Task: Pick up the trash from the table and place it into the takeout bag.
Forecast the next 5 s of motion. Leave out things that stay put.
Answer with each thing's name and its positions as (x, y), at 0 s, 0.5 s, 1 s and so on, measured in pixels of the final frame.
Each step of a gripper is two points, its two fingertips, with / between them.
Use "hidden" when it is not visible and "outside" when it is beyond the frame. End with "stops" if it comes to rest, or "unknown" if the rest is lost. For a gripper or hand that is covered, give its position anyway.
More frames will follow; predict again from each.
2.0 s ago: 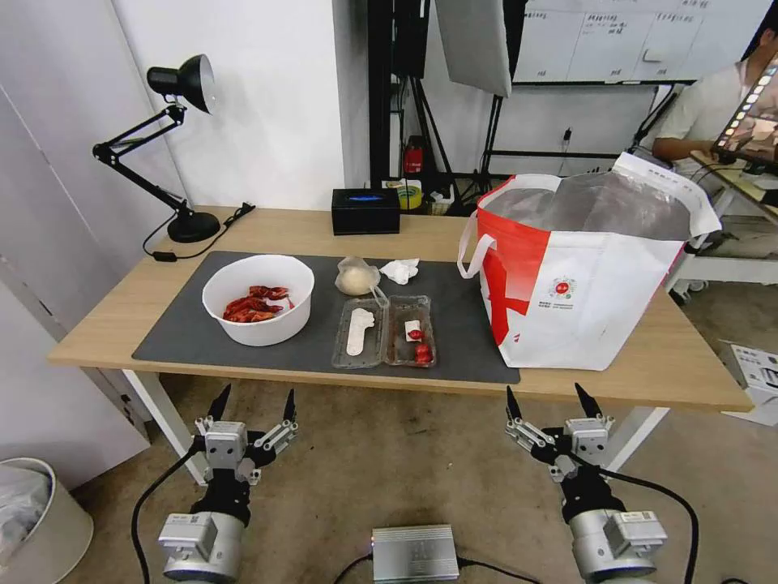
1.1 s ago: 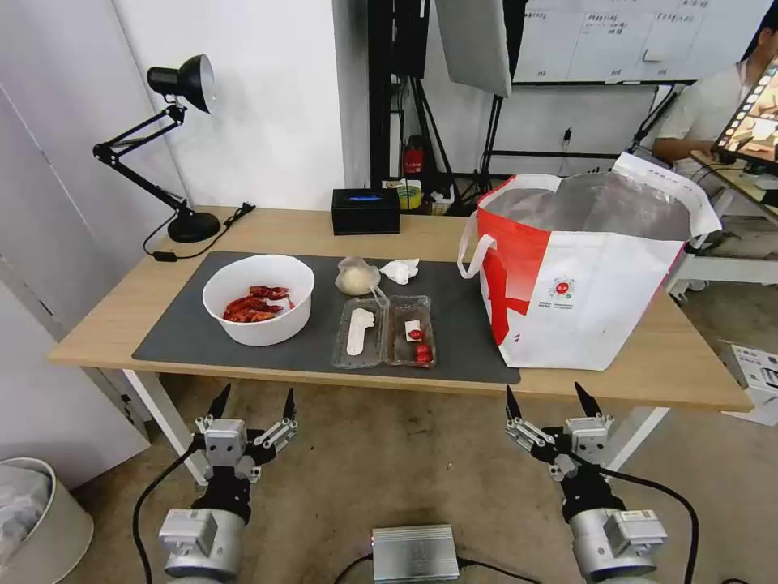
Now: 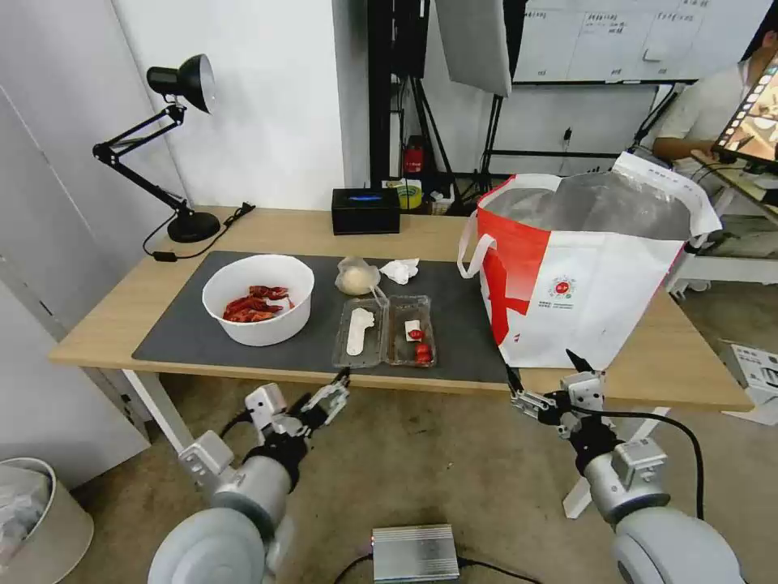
clear plastic clamshell container: (385, 332) (385, 332) (385, 332) (385, 332) (385, 332) (385, 332) (385, 332) (385, 330) (390, 329) (399, 327) (405, 326)
robot's left gripper: (308, 397)/(348, 369) (358, 393)/(383, 352) (383, 375)/(407, 334) (378, 370)/(402, 331) (376, 373)/(401, 334) (373, 373)/(397, 333) (368, 372)/(389, 331) (363, 369)/(382, 327) (357, 359)/(374, 316) (367, 341)/(382, 299) (379, 343)/(395, 301)
robot's right gripper: (569, 354)/(508, 368) (568, 352)/(507, 367) (571, 354)/(510, 369) (575, 356)/(513, 369) (576, 359)/(513, 371) (578, 362)/(514, 374) (578, 362)/(514, 375) (578, 364)/(514, 376) (575, 367)/(511, 380) (576, 368)/(511, 380) (581, 369)/(515, 382)

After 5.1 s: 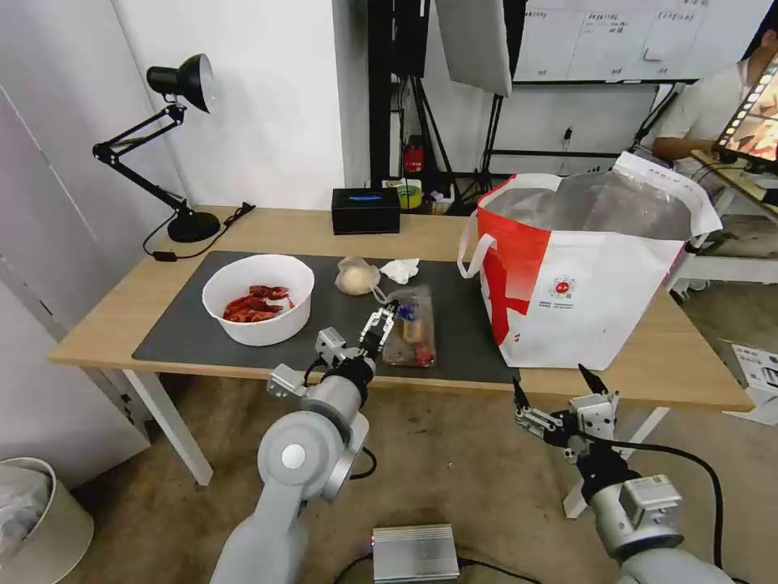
robot's left gripper: (382, 343)/(398, 301) (386, 330)/(414, 298) (387, 320)/(407, 324) (410, 336)/(411, 336) (429, 347)/(429, 347) (429, 339)/(429, 339) (419, 338)/(419, 338) (418, 336)/(419, 336) stops
robot's right gripper: (582, 369)/(516, 381) (587, 369)/(520, 381) (584, 369)/(518, 379) (564, 367)/(512, 358) (552, 357)/(514, 335) (523, 339)/(498, 309) (493, 340)/(471, 311) (468, 328)/(445, 300) (452, 323)/(427, 296) (442, 326)/(415, 299) (437, 326)/(409, 298)

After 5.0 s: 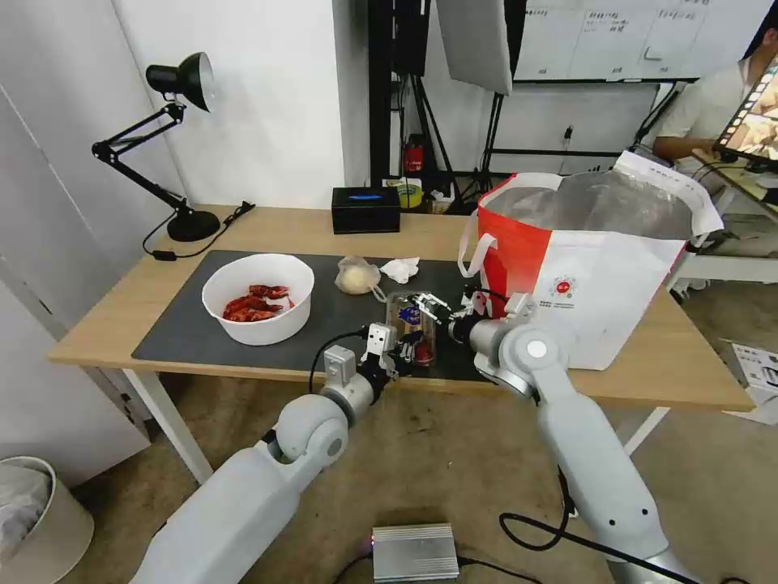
clear plastic clamshell container: (410, 328) (410, 328) (410, 328) (409, 329) (407, 330) (405, 330) (404, 332) (406, 332) (406, 329) (408, 310) (412, 283)
robot's left gripper: (422, 332)/(422, 332) (422, 331)/(422, 331) (421, 328)/(422, 329) (421, 328)/(421, 328) (420, 329)/(420, 329) (419, 327)/(419, 327) (418, 324)/(419, 324) (415, 320)/(415, 320) (384, 313)/(384, 313) (343, 322)/(359, 325) (302, 321)/(346, 327)
robot's right gripper: (437, 326)/(409, 298) (427, 326)/(398, 298) (424, 326)/(395, 299) (422, 329)/(391, 303) (422, 331)/(391, 305) (419, 328)/(396, 309) (415, 322)/(410, 318) (417, 321)/(417, 321) (418, 318)/(418, 318) (417, 293)/(417, 293) (421, 264)/(421, 264)

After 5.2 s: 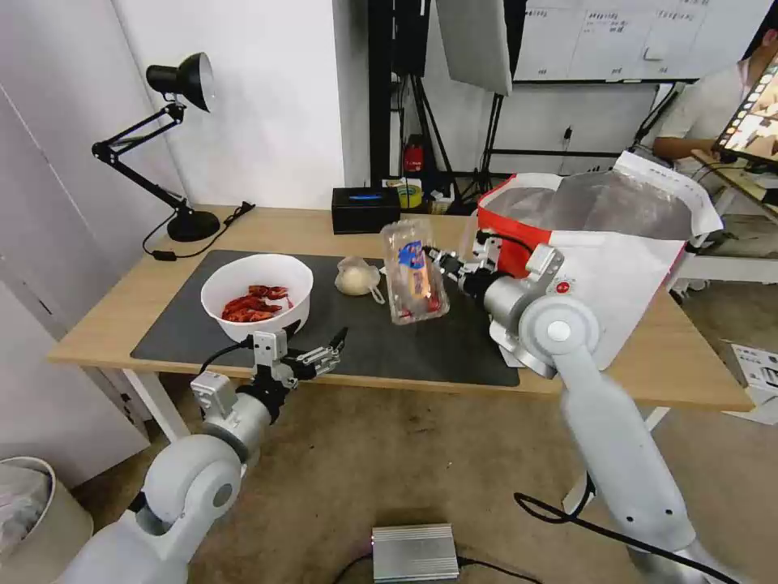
clear plastic clamshell container: (413, 271) (466, 203) (523, 147) (585, 145) (583, 170) (582, 195) hidden hidden hidden hidden hidden
robot's left gripper: (298, 323)/(346, 330) (305, 330)/(354, 336) (314, 335)/(362, 341) (318, 337)/(366, 342) (318, 336)/(366, 342) (320, 335)/(368, 341) (320, 334)/(368, 340) (318, 334)/(367, 339) (315, 332)/(364, 337) (307, 326)/(357, 331) (293, 330)/(342, 338)
robot's right gripper: (426, 247)/(426, 247) (463, 178)/(463, 177) (548, 117)/(548, 117) (622, 127)/(622, 126) (613, 163)/(613, 163) (612, 169)/(608, 165) (628, 178)/(604, 155) (638, 171)/(603, 139) (564, 188)/(524, 178) (524, 276)/(475, 292) (525, 335)/(475, 349)

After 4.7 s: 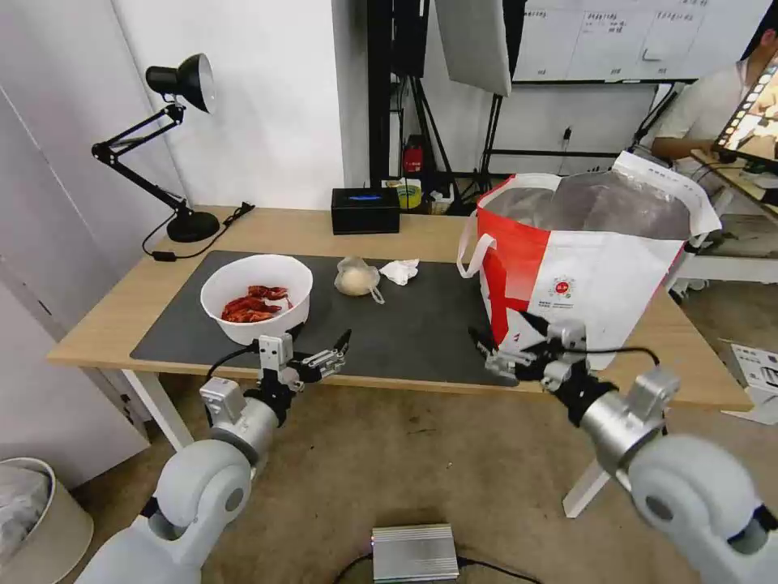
robot's left gripper: (302, 325)/(351, 331) (282, 331)/(332, 340) (256, 344)/(306, 352) (245, 358)/(296, 366) (249, 353)/(300, 362) (260, 346)/(311, 355) (265, 348)/(316, 357) (261, 354)/(313, 361) (262, 359)/(313, 365) stops
robot's right gripper: (520, 307)/(471, 325) (527, 343)/(477, 356) (537, 363)/(488, 370) (537, 372)/(487, 378) (536, 375)/(487, 380) (510, 347)/(463, 350) (475, 325)/(433, 328) (439, 300)/(398, 301) (427, 270)/(383, 268) (425, 269)/(382, 265) (423, 262)/(382, 258)

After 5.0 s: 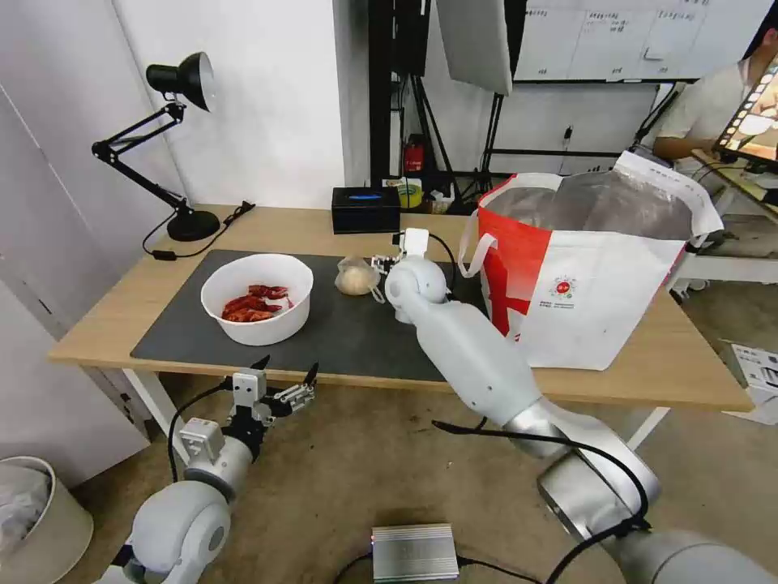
crumpled white tissue: hidden hidden hidden (400, 270) (400, 270) (400, 270) (399, 269) (399, 266) (391, 249) (383, 207) (385, 170)
robot's left gripper: (267, 359)/(317, 365) (268, 358)/(319, 365) (273, 360)/(323, 367) (279, 363)/(330, 370) (280, 361)/(331, 369) (281, 359)/(332, 366) (282, 357)/(333, 364) (283, 357)/(334, 364) (281, 354)/(332, 361) (270, 353)/(322, 359) (240, 362)/(295, 364)
robot's right gripper: (423, 262)/(382, 258) (431, 256)/(389, 251) (426, 267)/(386, 262) (426, 270)/(386, 268) (428, 270)/(389, 268) (424, 271)/(395, 269) (410, 272)/(403, 272) (407, 274)/(407, 274) (395, 251)/(395, 251) (392, 208)/(392, 208) (400, 161)/(400, 161)

